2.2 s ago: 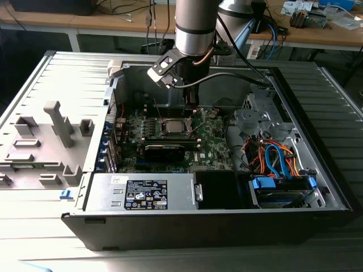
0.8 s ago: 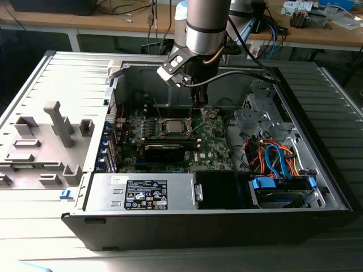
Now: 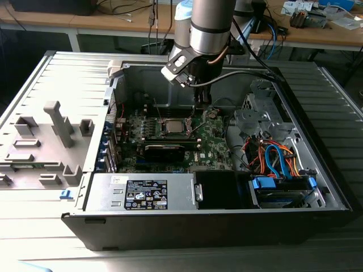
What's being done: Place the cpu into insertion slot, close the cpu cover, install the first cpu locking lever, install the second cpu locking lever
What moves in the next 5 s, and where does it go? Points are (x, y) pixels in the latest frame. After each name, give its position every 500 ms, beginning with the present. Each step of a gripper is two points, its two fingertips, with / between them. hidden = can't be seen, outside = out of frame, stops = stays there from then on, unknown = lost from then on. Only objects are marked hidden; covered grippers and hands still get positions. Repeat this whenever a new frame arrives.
gripper: (198, 113)/(198, 113) (200, 113)/(200, 113) (202, 113)/(202, 113) (205, 113)/(205, 113) (207, 113)/(207, 113) (209, 112)/(209, 112) stops

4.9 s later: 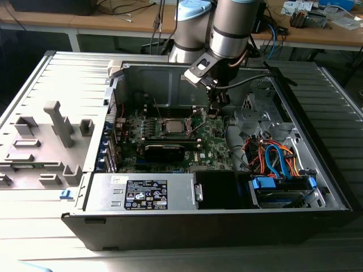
metal CPU socket cover: (196, 121) (195, 120) (194, 120) (193, 119) (193, 119) (192, 119) (191, 119) (191, 119) stops
gripper: (211, 113)/(211, 113) (211, 113)/(211, 113) (207, 113)/(207, 113) (205, 113)/(205, 113) (203, 113)/(203, 113) (203, 114)/(203, 114) (202, 114)/(202, 114) (201, 114)/(201, 114) (198, 114)/(198, 114) (197, 115)/(197, 114) (195, 115)/(195, 115)

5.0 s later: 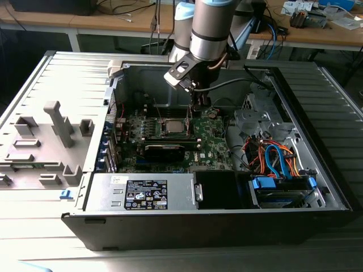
metal CPU socket cover: (188, 118) (187, 119) (185, 119) (184, 119) (183, 119) (182, 120) (180, 120) (179, 121) stops
gripper: (195, 115)/(195, 115) (193, 116)/(193, 115) (190, 116)/(190, 116) (185, 117)/(185, 117) (181, 118)/(180, 117) (177, 118)/(177, 118) (175, 119)/(175, 119) (173, 120)/(173, 119) (172, 120)/(172, 120) stops

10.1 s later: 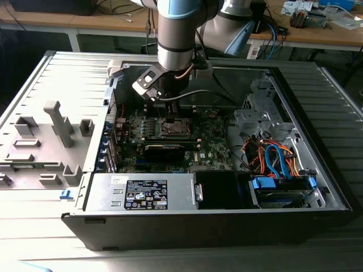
gripper: (170, 122)/(170, 122) (171, 120)/(170, 120) (171, 117)/(171, 117) (171, 114)/(171, 114) (171, 112)/(171, 112) stops

